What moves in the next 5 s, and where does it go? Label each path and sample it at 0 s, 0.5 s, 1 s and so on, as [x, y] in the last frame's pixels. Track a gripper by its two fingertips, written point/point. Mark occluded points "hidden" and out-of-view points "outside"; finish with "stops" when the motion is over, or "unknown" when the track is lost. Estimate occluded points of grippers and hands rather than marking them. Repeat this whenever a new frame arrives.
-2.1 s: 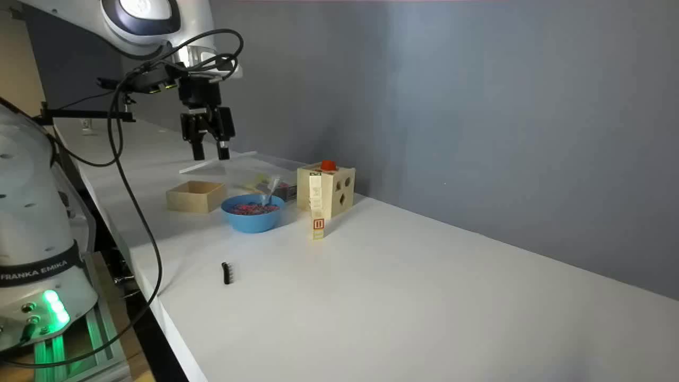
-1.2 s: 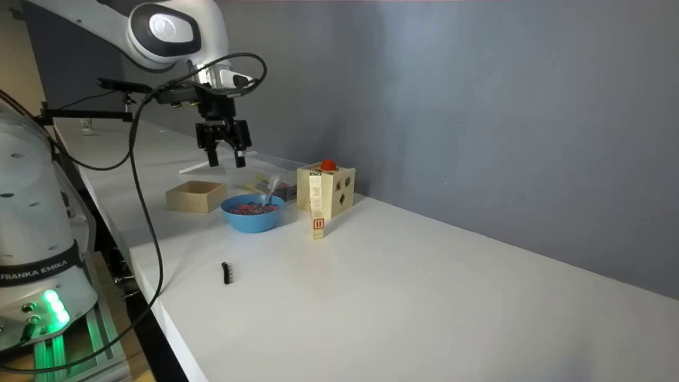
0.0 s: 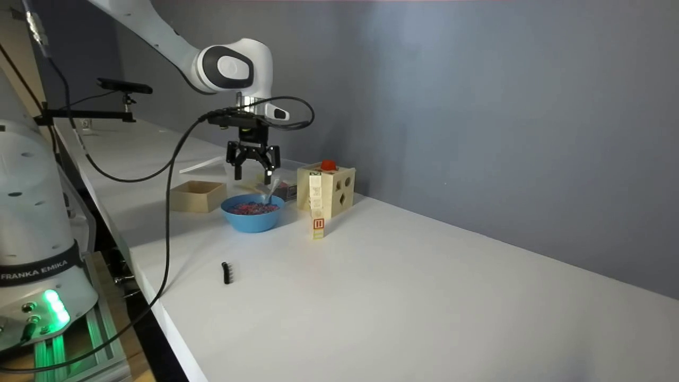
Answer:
gripper: [267, 183]/[240, 180] [274, 188]/[248, 184] [275, 194]/[249, 190] [272, 204]/[250, 198] [275, 203]/[263, 200] [271, 202]/[268, 202] [272, 203]/[270, 203] [266, 200]/[265, 200] [267, 200]/[267, 200] [279, 192]/[279, 192] [280, 193]/[280, 193]

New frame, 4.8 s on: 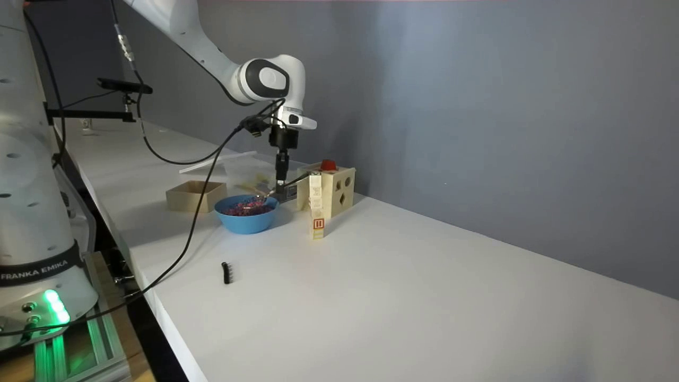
metal spoon: [273, 191] [270, 188] [267, 186] [260, 178] [250, 177] [240, 178] [240, 180] [233, 180] [224, 177] [226, 177] [231, 174]
gripper: [280, 193]/[280, 192] [276, 192]/[276, 192] [274, 187]/[274, 188] [269, 179]/[269, 180] [258, 177]/[258, 178] [246, 179]/[246, 180] [247, 181]/[247, 182] [241, 181]/[241, 181] [231, 178]/[232, 178] [233, 177]/[234, 177] [240, 174]/[240, 174]

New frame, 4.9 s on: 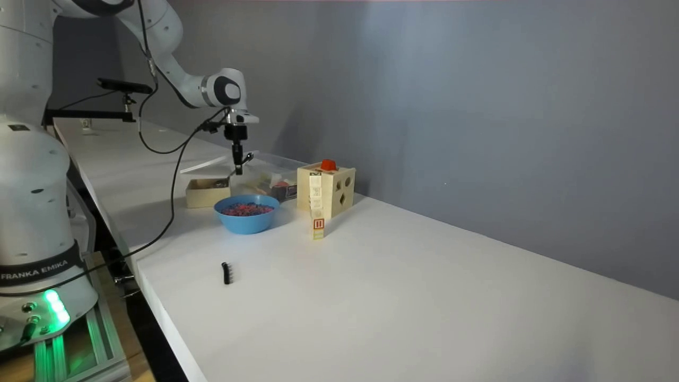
metal spoon: [231, 174] [231, 175] [230, 176] [233, 178] [237, 185] stops
gripper: [240, 174]/[240, 174] [239, 176]/[239, 175] [239, 176]/[239, 176] [244, 175]/[245, 175] [241, 176]/[244, 177] [237, 172]/[247, 174] [233, 175]/[247, 176] [231, 180]/[247, 178] [226, 185]/[249, 182] stops

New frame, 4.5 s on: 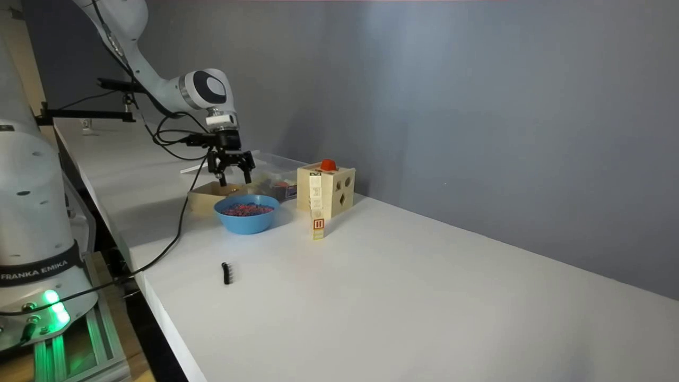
metal spoon: [239, 189] [238, 189] [237, 190] [236, 190] [233, 191] [230, 189] [232, 181] [237, 179] [241, 181] [246, 189] [253, 195]
gripper: [226, 185]/[249, 182] [226, 186]/[249, 182] [223, 191]/[248, 189] [219, 196]/[242, 193] [228, 194]/[238, 192] [230, 190]/[238, 188] [239, 177]/[247, 174] [241, 169]/[249, 167] [246, 172]/[256, 170] [249, 176]/[261, 174] [256, 175]/[268, 173]

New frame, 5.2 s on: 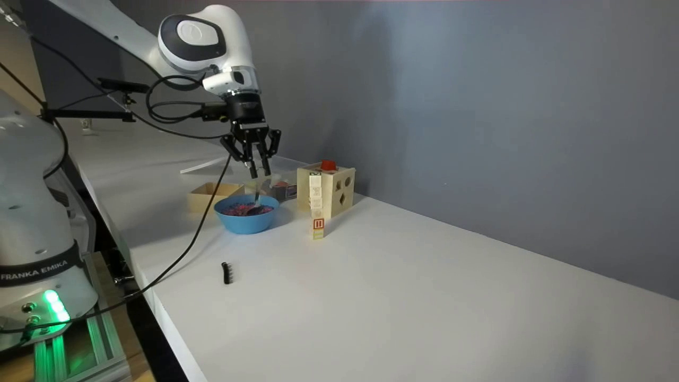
gripper: [257, 176]/[268, 174] [257, 189]/[268, 187] [261, 206]/[271, 203] [261, 208]/[271, 205] [261, 207]/[271, 205] [262, 205]/[271, 201] [257, 203]/[274, 198] [249, 202]/[281, 194] [248, 200]/[283, 194] [242, 200]/[276, 197] [258, 203]/[289, 199]

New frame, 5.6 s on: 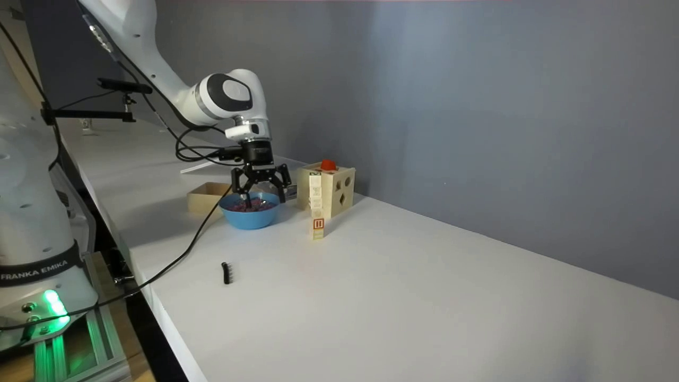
gripper: [252, 207]/[283, 202] [253, 209]/[275, 203] [261, 206]/[268, 204] [261, 205]/[268, 203] [257, 209]/[264, 208] [261, 202]/[268, 201] [264, 192]/[271, 190] [262, 194]/[271, 192] [256, 198]/[282, 192] [251, 207]/[284, 200] [255, 219]/[284, 213]

